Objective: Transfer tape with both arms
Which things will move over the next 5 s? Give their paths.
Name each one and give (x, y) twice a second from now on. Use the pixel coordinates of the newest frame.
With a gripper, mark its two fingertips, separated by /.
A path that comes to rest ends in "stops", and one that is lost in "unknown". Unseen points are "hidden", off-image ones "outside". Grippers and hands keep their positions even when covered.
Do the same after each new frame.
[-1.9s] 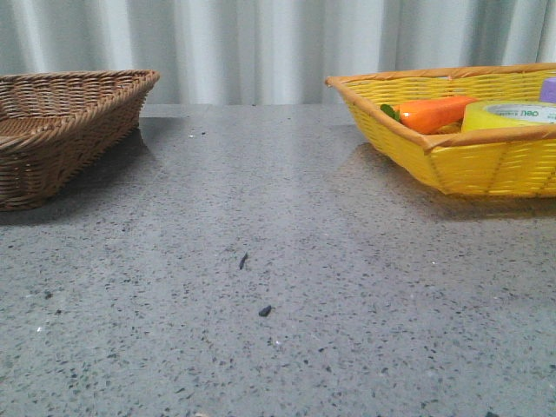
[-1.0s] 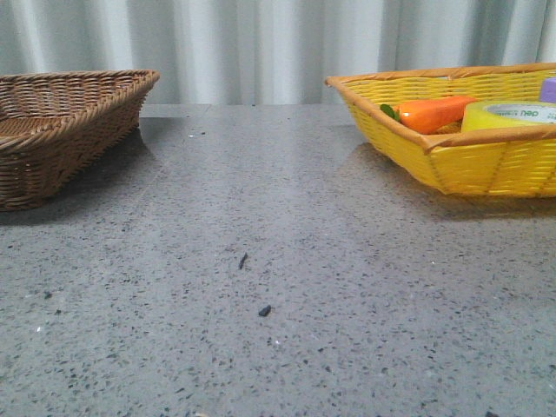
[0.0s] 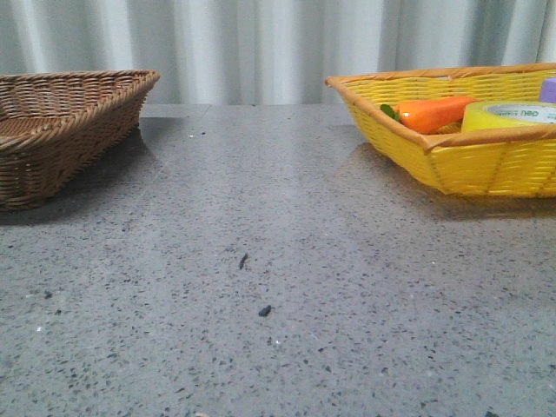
yellow tape roll: (517, 131) (517, 131) (517, 131) (517, 131) (517, 131) (517, 131) (526, 132) hidden (275, 10) (252, 139) (242, 157)
right gripper: outside outside outside outside outside (480, 18)/(545, 42) (464, 133)/(507, 127) outside outside (192, 101)/(244, 113) outside

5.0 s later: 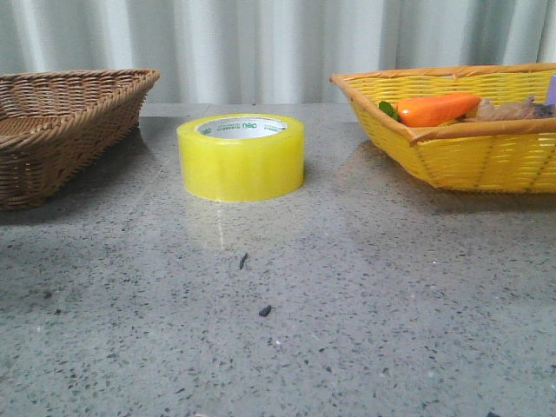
yellow tape roll: (242, 157) (242, 157) (242, 157) (238, 157) hidden (4, 68) (3, 86) (3, 116) (3, 124) stops
left gripper: outside (174, 49)/(215, 40) (174, 101)/(222, 100) (183, 136)/(216, 138) outside outside outside outside outside outside outside

